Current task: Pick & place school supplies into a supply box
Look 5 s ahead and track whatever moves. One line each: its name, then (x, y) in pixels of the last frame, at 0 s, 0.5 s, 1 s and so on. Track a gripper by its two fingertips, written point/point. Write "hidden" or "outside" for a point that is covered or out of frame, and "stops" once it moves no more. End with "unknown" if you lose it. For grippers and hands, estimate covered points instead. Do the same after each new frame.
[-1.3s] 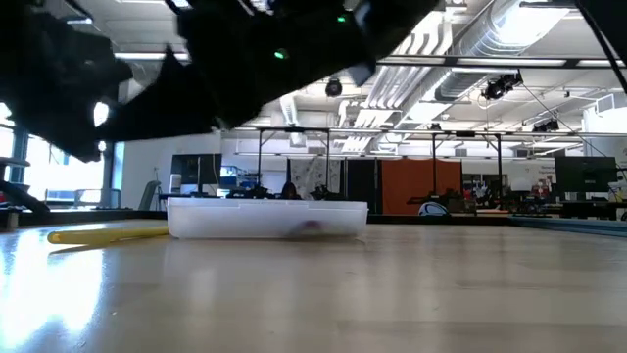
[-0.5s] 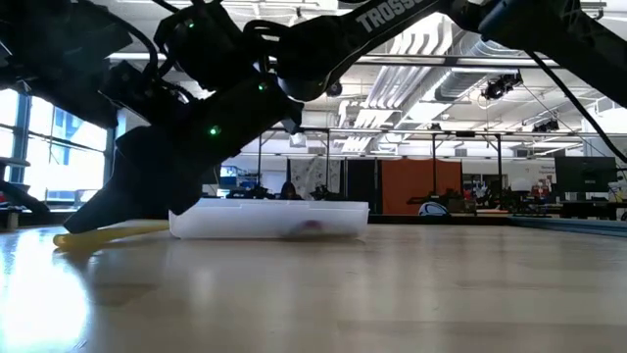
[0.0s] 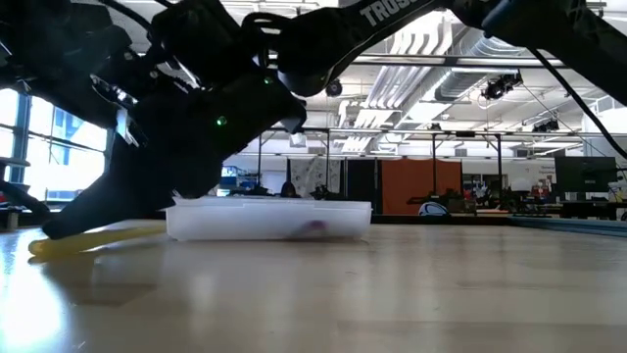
yellow marker: (100, 239) (84, 243) (68, 247) (55, 249) (55, 243) (55, 244) (80, 246) (123, 216) (199, 157) (231, 162) hidden
translucent plastic supply box with hinged lid: (268, 219) (262, 219) (257, 220) (252, 221) (252, 221) (252, 221) (271, 221) (276, 220) stops
robot's right gripper: (53, 246)/(60, 241) outside (32, 257)/(6, 238) outside (10, 234)/outside (24, 255)/(8, 236) (26, 270)/(12, 257) outside (183, 178)/(182, 173) (236, 145)/(236, 143) (270, 165)/(270, 163)

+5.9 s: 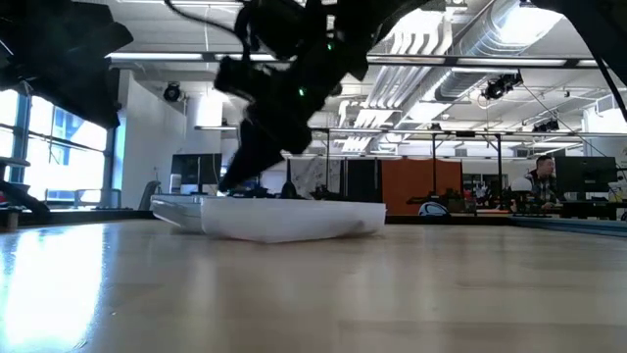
translucent plastic supply box with hinged lid: (269, 218) (269, 218) (269, 218) (269, 218) (269, 218) (269, 218) (271, 216) (279, 207) (289, 189) (292, 196) (294, 207)
robot's left gripper: (111, 126)/(120, 124) (112, 129)/(122, 126) (125, 136)/(125, 136) (114, 173)/(116, 173) (135, 208)/(137, 208) (164, 208)/(166, 208) (201, 199)/(202, 198) (213, 186)/(213, 186) (270, 107)/(270, 107) (270, 74)/(270, 74) (275, 140)/(276, 140)
robot's right gripper: (223, 192)/(224, 189) (162, 134)/(168, 141) (136, 134)/(137, 134) (260, 156)/(260, 156) (341, 204)/(341, 204) (382, 251)/(382, 251) (347, 237)/(347, 237) (348, 238)/(348, 238) (341, 232)/(341, 232) (350, 240)/(350, 240) (332, 136)/(332, 136)

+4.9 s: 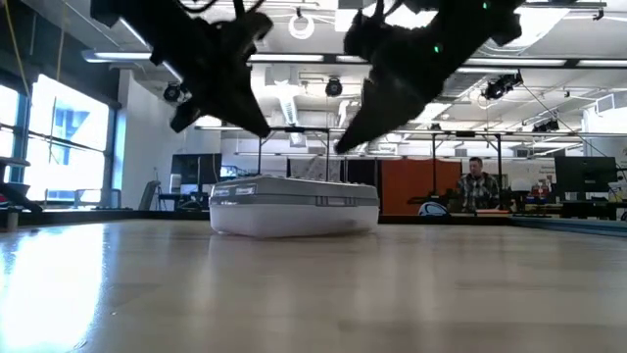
robot's left gripper: (269, 126)/(269, 126) (284, 174)/(286, 172) (282, 176)/(284, 174) (279, 101)/(280, 99) (182, 26)/(182, 18) (159, 39)/(159, 29) (150, 68)/(149, 58) (162, 90)/(161, 81) (161, 87)/(158, 78) stops
robot's right gripper: (337, 156)/(337, 156) (332, 163)/(332, 163) (331, 196)/(331, 196) (332, 98)/(332, 98) (420, 37)/(420, 37) outside (491, 18)/(491, 18) (502, 61)/(502, 61) (502, 68)/(502, 68) (507, 70)/(507, 70) (493, 85)/(493, 85)

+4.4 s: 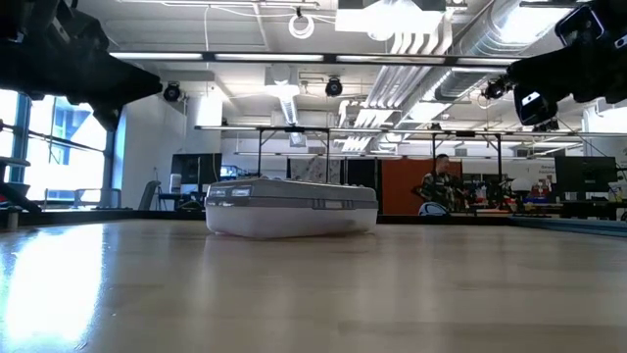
robot's right gripper: (510, 69)/(510, 69) (493, 86)/(493, 86) (492, 70)/(492, 70) (490, 90)/(490, 90) stops

